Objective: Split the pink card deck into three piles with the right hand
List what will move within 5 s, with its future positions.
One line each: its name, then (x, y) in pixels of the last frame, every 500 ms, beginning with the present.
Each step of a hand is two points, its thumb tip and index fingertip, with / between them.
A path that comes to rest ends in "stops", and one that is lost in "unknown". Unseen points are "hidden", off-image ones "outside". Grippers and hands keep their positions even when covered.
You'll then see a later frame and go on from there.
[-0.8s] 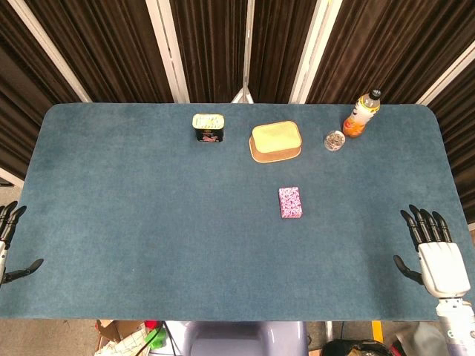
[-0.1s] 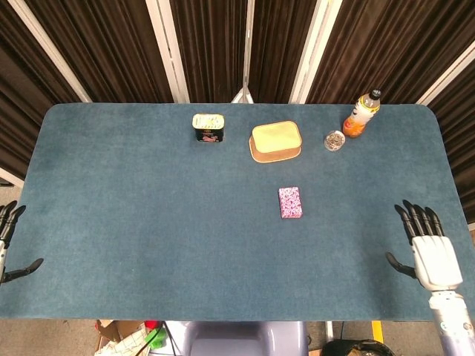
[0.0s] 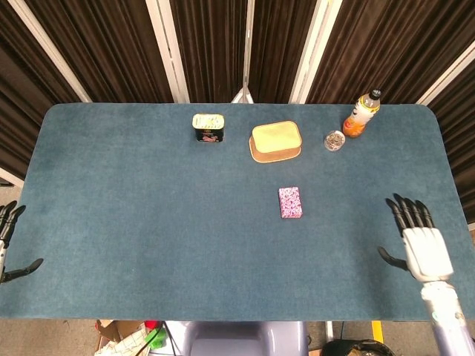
pink card packet: (290, 202) (290, 202) (290, 202) (290, 202) (290, 202) (290, 202) (290, 202) (290, 202) (294, 201) (314, 200) (323, 205)
pink card packet: (290, 203) (290, 203) (290, 203) (290, 203) (290, 203) (290, 203) (290, 203) (290, 203) (294, 202) (314, 201) (323, 205)
right robot hand: (379, 248)/(387, 200) (337, 234)/(331, 186) (303, 222)/(295, 180) (295, 220)/(287, 182) (294, 220)/(287, 183) (292, 220)/(286, 185) (292, 220)/(287, 186) (292, 219)/(288, 186) (296, 218)/(293, 185) (316, 218)/(314, 184) (325, 222)/(322, 185)

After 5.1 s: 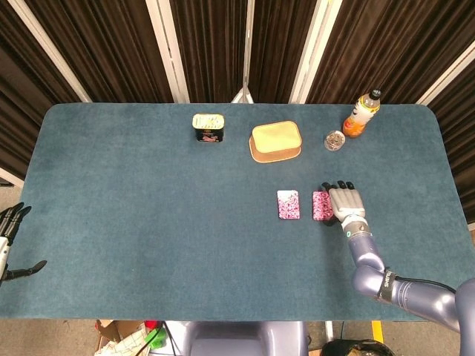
pink card packet: (324, 205) (323, 205) (323, 205) (323, 205) (324, 206) (324, 206) (324, 204) (335, 203) (349, 204) (360, 205) (357, 207)
right robot hand: (327, 222)/(323, 185) (323, 222)/(320, 182) (318, 222)/(314, 185) (318, 222)/(316, 189) (319, 222)/(317, 190) (320, 222)/(318, 191) (321, 220)/(319, 190) (333, 217)/(332, 189) (346, 218)/(346, 189) (358, 219)/(359, 188) (357, 225)/(356, 183)

